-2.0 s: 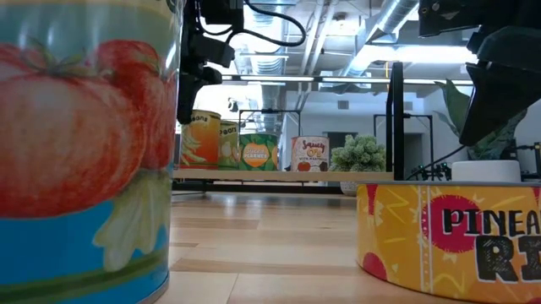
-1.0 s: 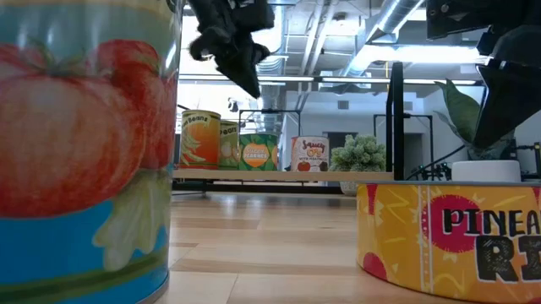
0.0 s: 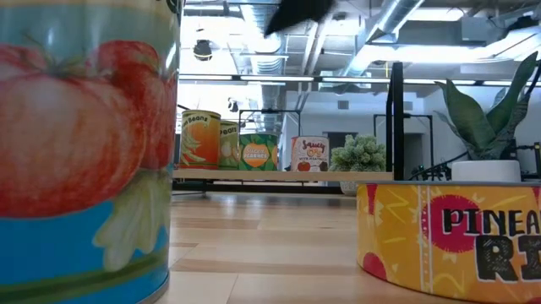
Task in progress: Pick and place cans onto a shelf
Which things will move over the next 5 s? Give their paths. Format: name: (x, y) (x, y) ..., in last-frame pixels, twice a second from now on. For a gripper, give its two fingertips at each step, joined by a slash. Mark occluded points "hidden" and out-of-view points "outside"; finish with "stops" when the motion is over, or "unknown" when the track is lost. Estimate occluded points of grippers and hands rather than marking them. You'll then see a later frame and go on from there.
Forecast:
blue tomato can: (81, 142) (81, 142) (81, 142) (81, 142) (81, 142) (81, 142) (82, 141) (100, 135) (143, 113) (226, 50) (258, 86)
robot's right gripper: (258, 20)/(258, 26) outside outside outside outside outside/(125, 24) outside/(146, 53) (143, 30)/(147, 41) (168, 26)/(168, 27) (233, 3)/(233, 3) (260, 55)/(260, 55)

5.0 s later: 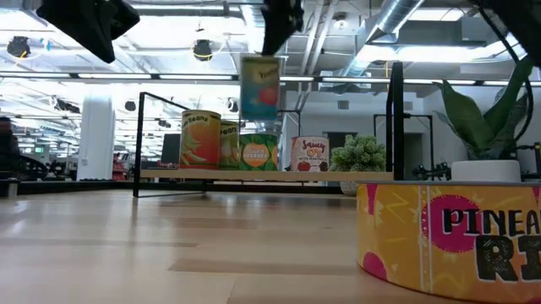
blue tomato can: (260, 89) (268, 115) (266, 125) (265, 125) (269, 139) (264, 139) (265, 141) stops
robot's left gripper: (109, 62)/(109, 62) (119, 62)/(119, 62) (120, 62)/(120, 62) (120, 62)/(120, 62) (119, 62)/(119, 62) (119, 63)/(119, 63) (119, 63)/(119, 63) (119, 63)/(119, 63) (122, 63)/(122, 63) stops
robot's right gripper: (262, 59)/(262, 59) (272, 90)/(272, 90) (267, 101)/(267, 101) (266, 99)/(266, 99) (267, 113)/(267, 113) (262, 112)/(262, 112) (265, 121)/(268, 122) (261, 100)/(263, 102) (266, 105)/(264, 107) (272, 121)/(272, 121) (265, 120)/(265, 120)

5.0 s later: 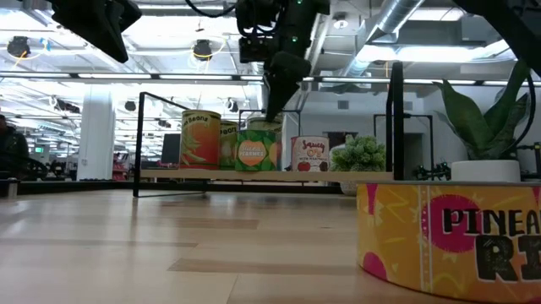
blue tomato can: (264, 144) (264, 144) (264, 144) (264, 144) (260, 144) (253, 144) stops
robot's left gripper: (123, 62)/(123, 62) (124, 62)/(124, 62) (126, 62)/(126, 62) (129, 61)/(129, 61) (130, 61)/(130, 61) (130, 61)/(130, 61) (130, 61)/(130, 61) (130, 61)/(130, 61) (130, 62)/(130, 62) (134, 60)/(134, 60) (144, 53)/(144, 53)
robot's right gripper: (265, 120)/(265, 120) (303, 105)/(303, 105) (322, 104)/(321, 105) (301, 125)/(301, 126) (277, 127)/(278, 128) (277, 126)/(278, 127) (258, 116)/(258, 116) (256, 117)/(256, 117) (299, 123)/(299, 124) (364, 114)/(363, 115) (311, 118)/(311, 118)

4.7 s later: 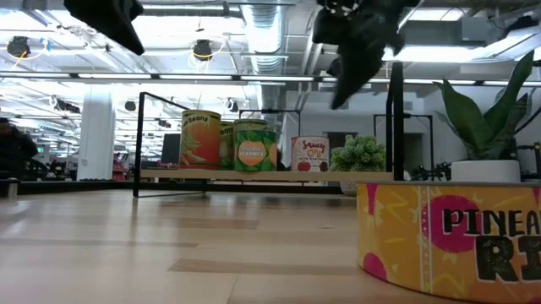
robot's left gripper: (141, 55)/(141, 55) (149, 52)/(149, 52) (152, 55)/(152, 55) (152, 55)/(152, 55) (152, 55)/(152, 55) (152, 55)/(152, 55) (184, 38)/(184, 38) (178, 63)/(178, 63) (162, 101)/(162, 101) (154, 106)/(154, 106) (154, 105)/(154, 105)
robot's right gripper: (329, 106)/(328, 107) (297, 117)/(297, 117) (303, 144)/(303, 144) (302, 146)/(302, 146) (299, 126)/(299, 126) (255, 95)/(255, 95) (240, 84)/(240, 85) (248, 80)/(247, 81) (239, 104)/(239, 104) (250, 131)/(250, 131) (263, 141)/(263, 141)

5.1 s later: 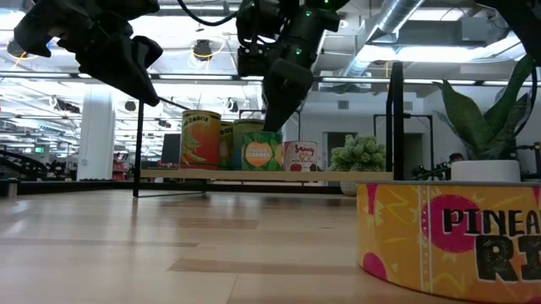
green sliced peaches can: (262, 151) (277, 152) (288, 152) stops
robot's right gripper: (267, 142)/(267, 143) (284, 147)/(284, 147) (293, 148)/(293, 148) (292, 120)/(292, 120) (320, 96)/(319, 96) (329, 145)/(329, 144) (318, 149)/(318, 148) (317, 148)/(316, 148) (369, 85)/(367, 86) (453, 121)/(448, 122) (512, 108)/(509, 106)

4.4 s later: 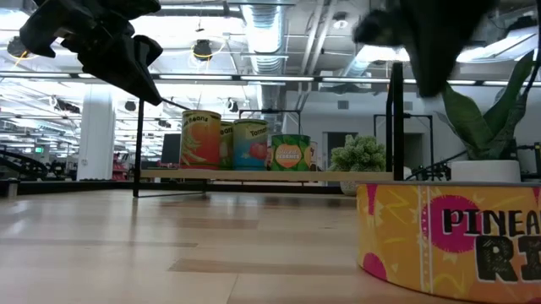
short light blue can: hidden hidden hidden hidden hidden hidden hidden (348, 120) (347, 116) (347, 127) (347, 149)
robot's left gripper: (157, 105)/(157, 105) (159, 103)/(159, 103) (175, 98)/(175, 98) (181, 99)/(181, 99) stops
robot's right gripper: (432, 91)/(429, 92) (524, 145)/(518, 143) (492, 120)/(492, 121) (451, 72)/(450, 74) (461, 115)/(452, 125) (447, 135)/(427, 149) (475, 208)/(452, 207) (385, 188)/(385, 188) (331, 88)/(331, 88) (337, 135)/(337, 135) (344, 153)/(343, 153)

